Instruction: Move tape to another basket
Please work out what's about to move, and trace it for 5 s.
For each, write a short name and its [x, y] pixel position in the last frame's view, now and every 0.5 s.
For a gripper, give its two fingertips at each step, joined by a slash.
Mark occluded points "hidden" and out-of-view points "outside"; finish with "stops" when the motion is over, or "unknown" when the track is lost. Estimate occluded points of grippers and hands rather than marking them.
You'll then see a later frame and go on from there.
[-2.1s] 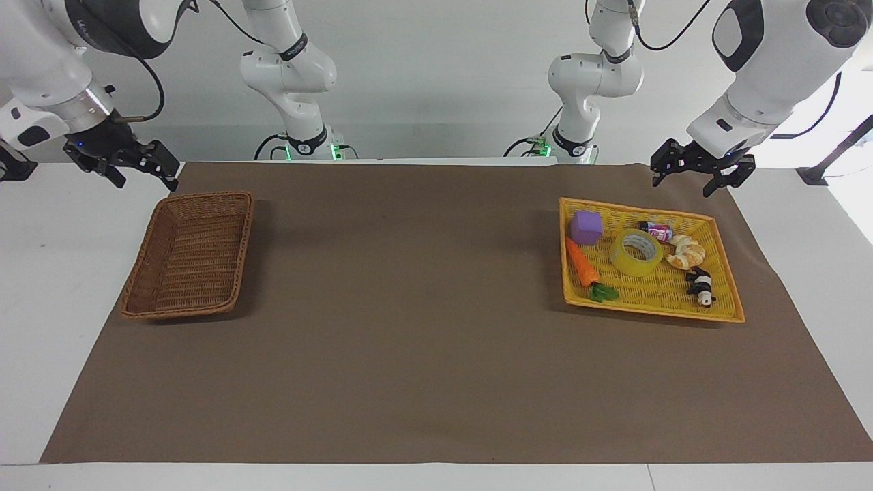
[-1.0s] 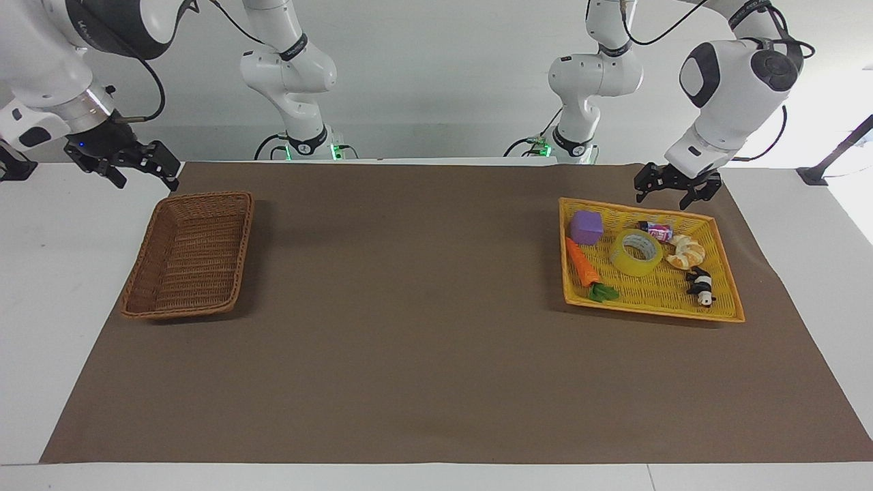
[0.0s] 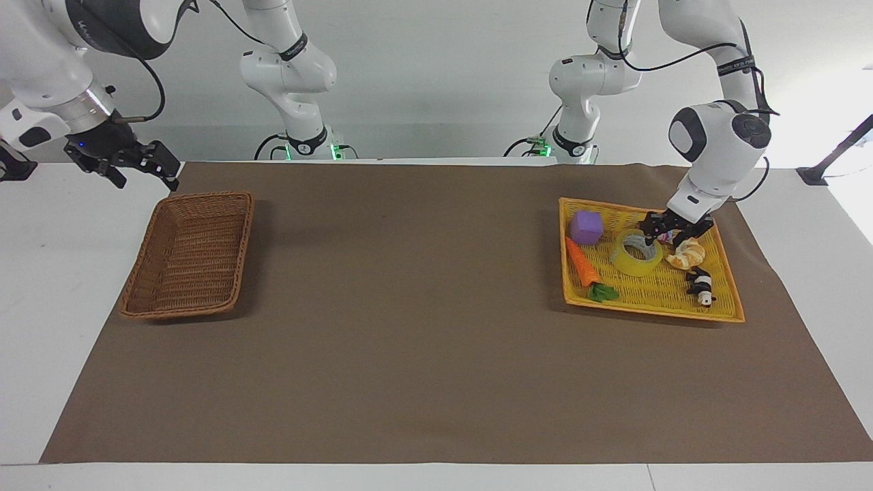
yellow tape roll: [636, 252] [636, 252] [636, 252] [636, 252] [636, 252] [636, 252] [636, 252] [638, 247] [616, 228] [506, 209] [486, 202]
robot's left gripper: [649, 244]/[675, 244] [646, 247]/[671, 248] [644, 255]/[668, 256] [645, 256]/[668, 256] [645, 256]/[666, 256] [641, 255]/[661, 256] [643, 256]/[655, 257] [653, 254]/[661, 255] [628, 237]/[636, 238] [516, 217]/[525, 217] [498, 211]/[507, 212]

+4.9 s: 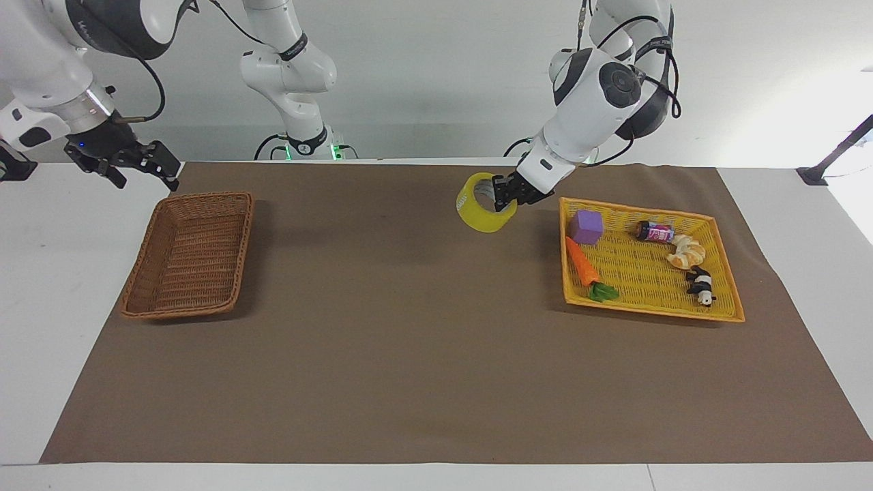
robot's right gripper: [125, 185]/[174, 187] [107, 181]/[154, 186] [171, 200]/[214, 186] [297, 224]/[322, 202] [419, 230]/[442, 211] [440, 231]/[461, 215] [454, 221]/[476, 204] [461, 214]/[484, 196] [463, 213]/[484, 196] stops

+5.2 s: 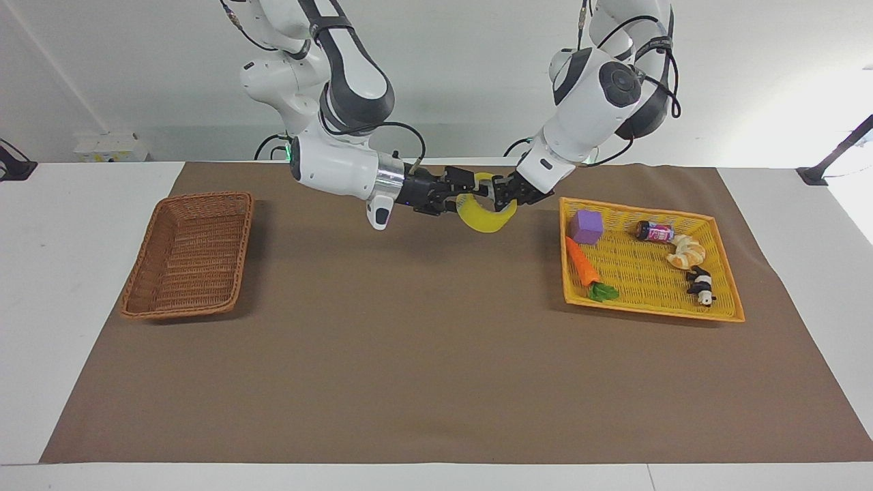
yellow tape roll: [486, 202] [486, 202] [486, 202] [485, 203] [483, 205] [411, 218] [288, 225] [216, 210] [202, 226] [200, 237] [201, 241]
robot's left gripper: [497, 211]/[506, 211] [497, 211]/[506, 211] [497, 211]/[506, 211] [495, 210]/[506, 211] [501, 185]/[538, 190] [638, 202]/[673, 195] [719, 198]/[747, 187] [723, 180]/[759, 169] [706, 173]/[748, 165] stops
robot's right gripper: [465, 208]/[487, 192] [464, 208]/[485, 192] [467, 207]/[483, 194] [469, 205]/[482, 194] [467, 206]/[480, 196] [392, 221]/[403, 211] [272, 225]/[279, 215] [197, 208]/[206, 197] [192, 233]/[201, 222] [187, 241]/[197, 229] [191, 245]/[201, 234]

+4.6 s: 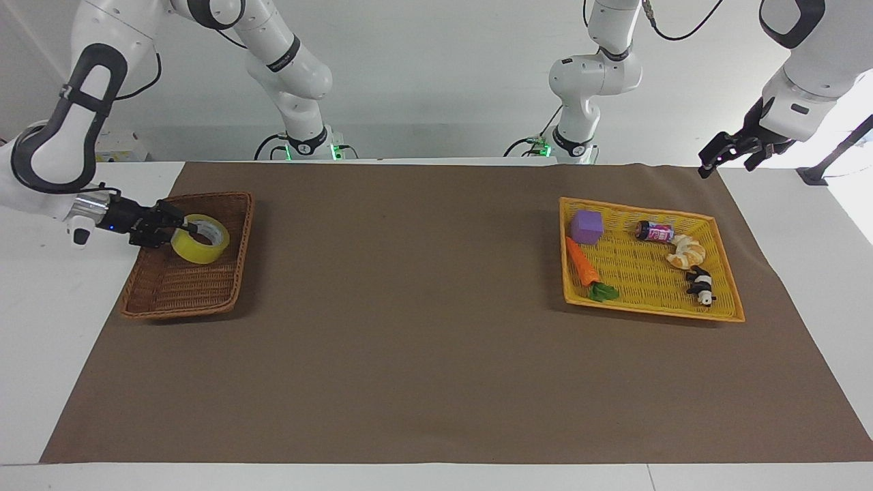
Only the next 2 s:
robot's right gripper: [187, 242]/[198, 231] [188, 247]/[200, 233] [153, 247]/[183, 224] [166, 224]/[207, 208] [155, 179]/[203, 177]

